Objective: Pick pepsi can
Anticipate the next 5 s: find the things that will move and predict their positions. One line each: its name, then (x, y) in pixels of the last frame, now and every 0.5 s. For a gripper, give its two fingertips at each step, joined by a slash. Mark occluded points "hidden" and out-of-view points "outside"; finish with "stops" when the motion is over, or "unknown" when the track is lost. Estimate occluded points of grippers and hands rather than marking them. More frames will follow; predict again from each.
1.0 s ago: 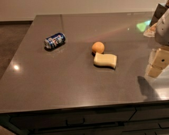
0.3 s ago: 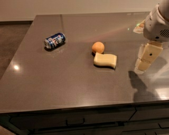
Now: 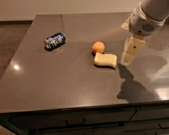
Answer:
robot gripper: (125, 64)/(122, 27) (107, 52)/(105, 20) (93, 46)/(89, 17) (85, 45)/(77, 17) (82, 45)/(71, 18) (79, 44)/(66, 19) (72, 43)/(58, 20) (67, 43)/(51, 22) (65, 44)/(47, 23) (64, 45)/(47, 27) (63, 46)/(48, 29)

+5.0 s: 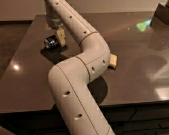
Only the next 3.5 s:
blue Pepsi can: (55, 41) (53, 40) (51, 38) (49, 35) (43, 31) (40, 33) (43, 34) (46, 34)
robot gripper: (63, 46)/(48, 29) (59, 43)/(51, 33) (58, 41)/(50, 32) (55, 38)/(47, 29) (50, 34)/(40, 26) (48, 34)/(37, 27) (51, 35)/(40, 29) (54, 36)/(43, 29)

